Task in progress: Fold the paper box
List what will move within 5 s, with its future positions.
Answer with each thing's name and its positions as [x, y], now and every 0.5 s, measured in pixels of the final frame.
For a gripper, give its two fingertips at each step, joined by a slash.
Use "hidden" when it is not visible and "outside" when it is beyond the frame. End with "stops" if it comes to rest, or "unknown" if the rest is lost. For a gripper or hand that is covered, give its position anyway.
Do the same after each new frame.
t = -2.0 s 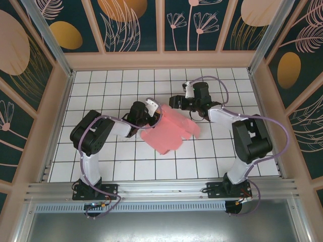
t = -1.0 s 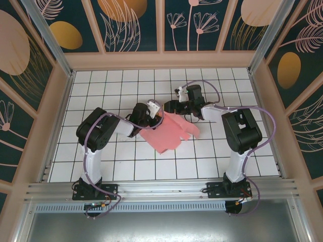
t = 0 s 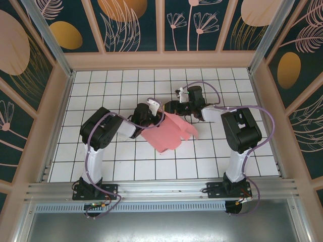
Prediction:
pink paper box: [167, 130] [165, 130] [166, 128] [167, 128] [169, 122] [170, 109] [169, 104] [169, 104] [169, 105] [170, 105] [167, 101]
robot's left gripper: [164, 112]/[165, 113] [163, 112]/[166, 113] [163, 112]/[166, 114] [165, 113]/[166, 113] [164, 110]/[165, 110] [160, 100]/[160, 99] [163, 95]/[163, 95] [164, 95]/[164, 95] [164, 95]/[164, 95] [164, 94]/[164, 94] [161, 92]/[161, 92]
robot's right gripper: [163, 109]/[168, 110] [164, 109]/[169, 110] [164, 108]/[169, 110] [164, 108]/[170, 109] [178, 101]/[185, 103] [203, 98]/[209, 102] [203, 100]/[208, 104] [186, 96]/[191, 99] [182, 96]/[183, 96] [182, 96]/[183, 97] [187, 92]/[193, 93]

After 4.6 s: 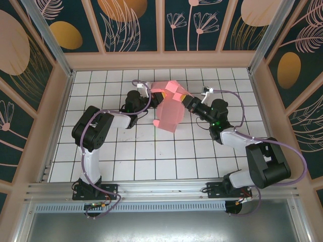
pink paper box: [170, 105] [167, 100] [163, 96] [162, 93] [162, 93] [162, 92] [162, 93] [163, 95] [164, 98] stops
robot's left gripper: [164, 94]/[164, 94] [159, 91]/[159, 91] [147, 87]/[147, 87] [145, 86]/[145, 86] [145, 87]/[145, 86] [145, 85]/[146, 85] [145, 86]/[146, 86] [148, 84]/[149, 84] [153, 88]/[153, 88] [156, 88]/[156, 88] [156, 89]/[157, 89]
robot's right gripper: [182, 96]/[183, 97] [189, 88]/[196, 89] [167, 77]/[176, 78] [162, 78]/[166, 78] [163, 78]/[164, 78] [163, 73]/[168, 75] [161, 74]/[163, 74] [166, 80]/[174, 79] [192, 74]/[199, 73] [175, 88]/[180, 86] [172, 89]/[176, 87]

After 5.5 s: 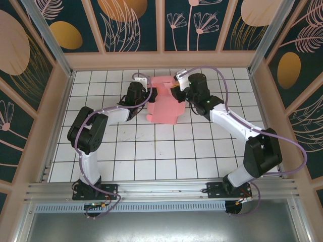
pink paper box: [166, 100] [166, 100] [166, 100] [167, 99] [167, 99] [168, 97] [168, 97] [167, 98] [166, 99] [149, 115] [142, 125]
robot's left gripper: [155, 90]/[156, 90] [156, 91]/[156, 91] [155, 91]/[155, 91] [156, 90]/[156, 90] [156, 90]/[156, 90] [156, 91]/[156, 91] [157, 90]/[157, 90] [156, 90]/[156, 90] [155, 90]/[155, 90] [142, 102]/[143, 102] [129, 117]/[136, 122]
robot's right gripper: [172, 88]/[176, 86] [172, 86]/[176, 84] [174, 85]/[176, 84] [174, 84]/[179, 82] [178, 82]/[179, 82] [177, 80]/[177, 80] [177, 79]/[177, 79] [159, 85]/[176, 77] [177, 79]/[194, 77] [181, 83]/[196, 81] [180, 89]/[194, 87]

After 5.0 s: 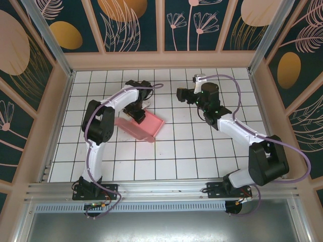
pink paper box: [141, 126] [145, 123] [146, 123] [146, 123] [154, 115] [162, 107] [165, 102] [162, 98] [158, 95] stops
robot's left gripper: [129, 116]/[136, 122] [127, 95]/[143, 102] [89, 105]/[107, 98] [99, 129]/[113, 121] [118, 124]/[131, 117] [123, 119]/[136, 112] [123, 118]/[136, 111] [120, 117]/[133, 110] stops
robot's right gripper: [180, 89]/[194, 87] [176, 93]/[190, 91] [160, 104]/[173, 99] [148, 111]/[160, 104] [165, 109]/[179, 105] [184, 112]/[197, 111] [178, 119]/[186, 119] [155, 116]/[164, 113] [169, 98]/[178, 99] [172, 97]/[177, 98] [169, 98]/[176, 99]

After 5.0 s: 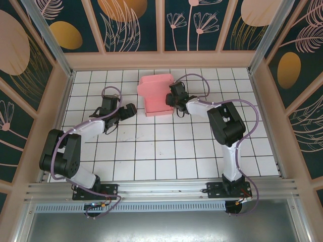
pink paper box: [157, 94] [158, 94] [159, 94] [163, 98] [165, 102] stops
robot's left gripper: [118, 115]/[133, 109] [118, 116]/[133, 110] [119, 116]/[133, 110] [119, 116]/[133, 110] [119, 112]/[134, 107] [128, 79]/[143, 84] [142, 75]/[149, 84] [146, 81]/[151, 91] [149, 81]/[152, 88] [150, 89]/[152, 93] [151, 93]/[151, 94]
robot's right gripper: [169, 98]/[176, 99] [170, 101]/[175, 101] [172, 102]/[173, 102] [174, 104]/[174, 104] [178, 113]/[182, 113] [182, 100]/[193, 100] [183, 101]/[194, 100] [183, 103]/[194, 102] stops

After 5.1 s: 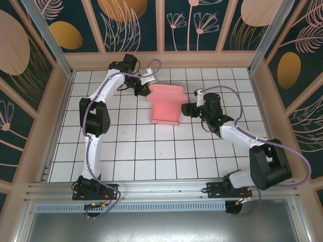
robot's left gripper: [151, 93]/[151, 94] [151, 95]/[151, 95] [151, 95]/[151, 96] [151, 95]/[151, 95] [151, 96]/[151, 96] [152, 94]/[152, 94] [155, 85]/[155, 85] [157, 90]/[157, 90] [158, 91]/[158, 91] [158, 93]/[158, 93] [157, 99]/[157, 99]
robot's right gripper: [184, 105]/[195, 103] [187, 93]/[196, 89] [182, 94]/[186, 91] [184, 96]/[185, 95] [185, 97]/[185, 97] [185, 95]/[185, 95] [184, 92]/[184, 92] [184, 92]/[185, 92] [185, 95]/[185, 95] [185, 98]/[185, 98] [184, 105]/[185, 105]

